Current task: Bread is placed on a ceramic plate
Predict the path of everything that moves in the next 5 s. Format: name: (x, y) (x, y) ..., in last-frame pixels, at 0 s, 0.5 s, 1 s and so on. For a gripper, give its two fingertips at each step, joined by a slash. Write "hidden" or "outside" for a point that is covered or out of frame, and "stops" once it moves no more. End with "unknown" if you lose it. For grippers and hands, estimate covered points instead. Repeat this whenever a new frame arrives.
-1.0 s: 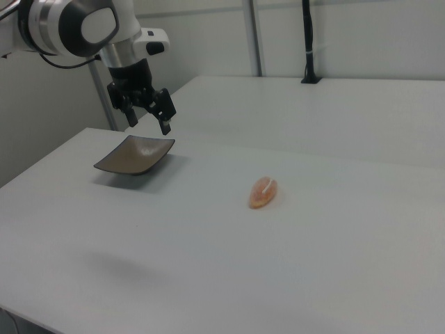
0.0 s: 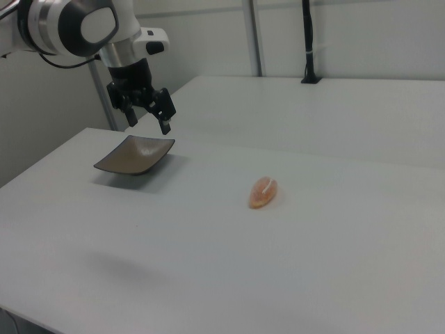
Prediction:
small bread roll: (263, 193) (263, 193) (263, 193) (263, 193) (263, 193) (263, 193) (263, 193) (264, 193) (260, 188) (239, 165) (218, 141)
gripper: (167, 132)/(136, 126) (168, 135)/(138, 128) (188, 130)/(158, 124) (232, 125)/(205, 120) (256, 149)/(230, 144) (271, 174)/(245, 170) (277, 189)/(252, 185) (278, 195)/(254, 192) (274, 196)/(263, 195) (272, 172)/(266, 172) (236, 141)/(230, 141)

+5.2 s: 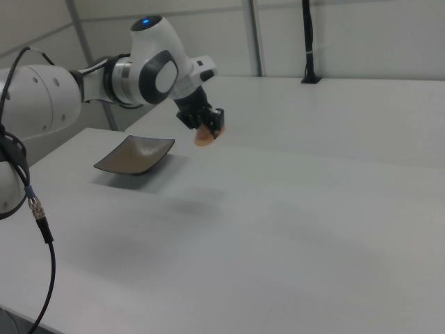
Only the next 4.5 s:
small bread roll: (209, 131) (174, 135) (139, 140) (136, 146) (138, 152) (140, 159) stops
gripper: (217, 138)/(211, 137) (176, 140)/(170, 140) (144, 143)/(139, 143) (142, 150)/(137, 150) (147, 153)/(135, 153) (148, 138)/(126, 138) (154, 105)/(131, 104) (136, 110)/(115, 101) (130, 138)/(107, 127) (158, 140)/(126, 135)

